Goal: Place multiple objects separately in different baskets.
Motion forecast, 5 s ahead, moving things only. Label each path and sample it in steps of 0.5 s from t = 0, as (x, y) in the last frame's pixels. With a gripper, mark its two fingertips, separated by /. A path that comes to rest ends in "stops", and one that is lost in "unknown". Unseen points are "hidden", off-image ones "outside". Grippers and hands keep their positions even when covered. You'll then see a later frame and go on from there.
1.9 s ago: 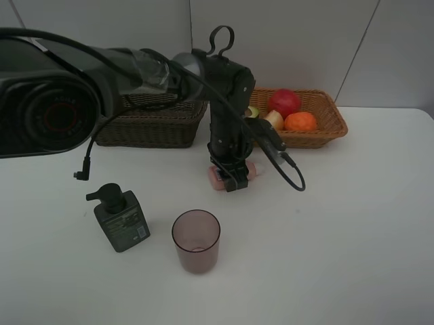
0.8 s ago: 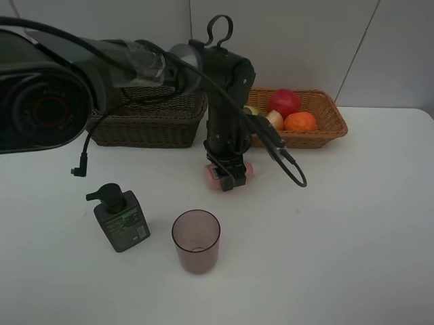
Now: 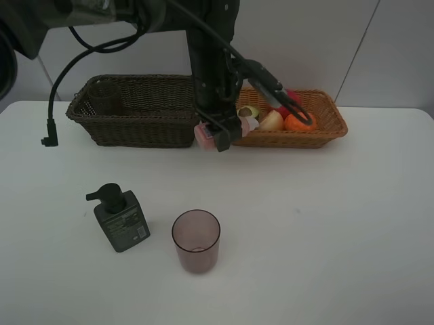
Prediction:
pink bottle with white cap: (225, 131) (199, 92) (173, 86) (147, 82) (149, 90) (150, 100) (151, 110) stops
black robot gripper: (229, 148)/(220, 130) (202, 106)/(194, 91) (178, 99)/(169, 86) (154, 93)/(146, 81) (156, 101)/(147, 89) (156, 104)/(145, 88) (157, 107)/(143, 87) (156, 102)/(142, 81) (154, 93)/(140, 73) (152, 86)/(137, 65) (147, 94)/(130, 71)

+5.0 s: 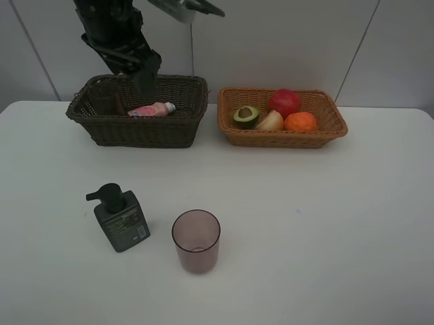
dark green pump bottle: (120, 218) (120, 218) (120, 218) (120, 218) (120, 218) (120, 218) (120, 219) (121, 220) (121, 207) (121, 185) (117, 136)
black robot gripper: (146, 94)/(130, 71) (130, 144)/(113, 117) (144, 177)/(126, 151) (134, 222)/(118, 197) (136, 228)/(119, 203) (138, 234)/(120, 209) (137, 235)/(121, 213) (136, 232)/(123, 215) (136, 216)/(125, 202) (138, 191)/(126, 178) (134, 140)/(121, 127)

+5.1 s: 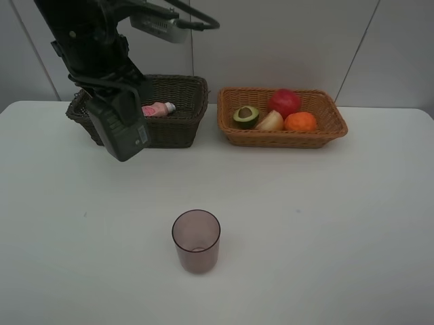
dark green pump bottle: (115, 119) (117, 83) (119, 76) (130, 69) (137, 74) (137, 83) (136, 88) (136, 94) (135, 104) (135, 107) (134, 108)
black robot gripper: (132, 123)/(119, 110) (132, 83)/(120, 74) (132, 77)/(122, 68) (141, 76)/(130, 69) (148, 82)/(135, 78) (147, 91)/(135, 88) (146, 95)/(134, 92) (148, 93)/(131, 93) (147, 90)/(129, 90) (145, 84)/(128, 83) (144, 77)/(127, 75)

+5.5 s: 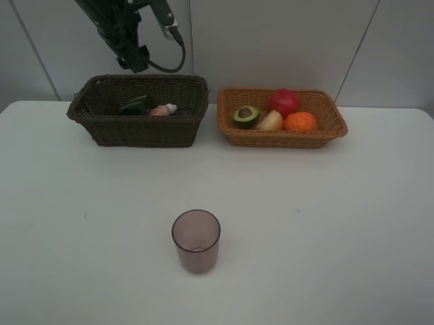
black robot gripper: (142, 70)/(126, 67) (151, 77)/(133, 66) (168, 85)/(150, 68) (178, 119)/(160, 99) (188, 152)/(169, 129) (197, 184)/(178, 162) (193, 214)/(177, 195) (189, 232)/(175, 212) (192, 242)/(178, 223) (194, 247)/(180, 227) (195, 246)/(180, 228)

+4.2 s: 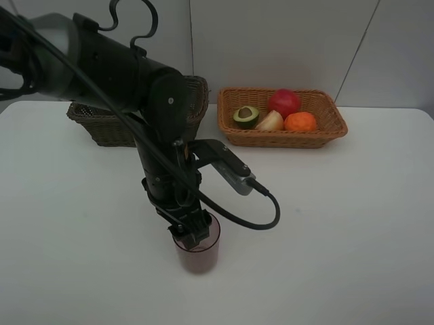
translucent purple cup: (196, 241) (196, 241) (192, 241) (190, 242) (189, 242) (190, 221) (184, 172) (173, 115) (167, 81) stops
black robot gripper: (194, 247)/(180, 227) (194, 247)/(180, 227) (200, 243)/(180, 231) (204, 241)/(180, 234) (204, 241)/(180, 234) (207, 213)/(181, 212) (199, 160)/(174, 163) (185, 103)/(163, 106) (177, 71)/(158, 73) (177, 78)/(162, 76) (178, 85)/(165, 80)

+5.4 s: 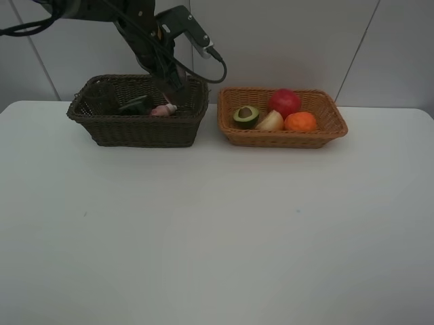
translucent purple cup: (172, 86) (172, 88) (175, 95) (178, 102) stops
black robot gripper: (180, 89)/(167, 84) (180, 90)/(167, 85) (180, 90)/(168, 85) (180, 90)/(168, 85) (180, 90)/(169, 85) (180, 89)/(168, 85) (159, 81)/(145, 71) (132, 71)/(116, 55) (105, 61)/(86, 38) outside outside

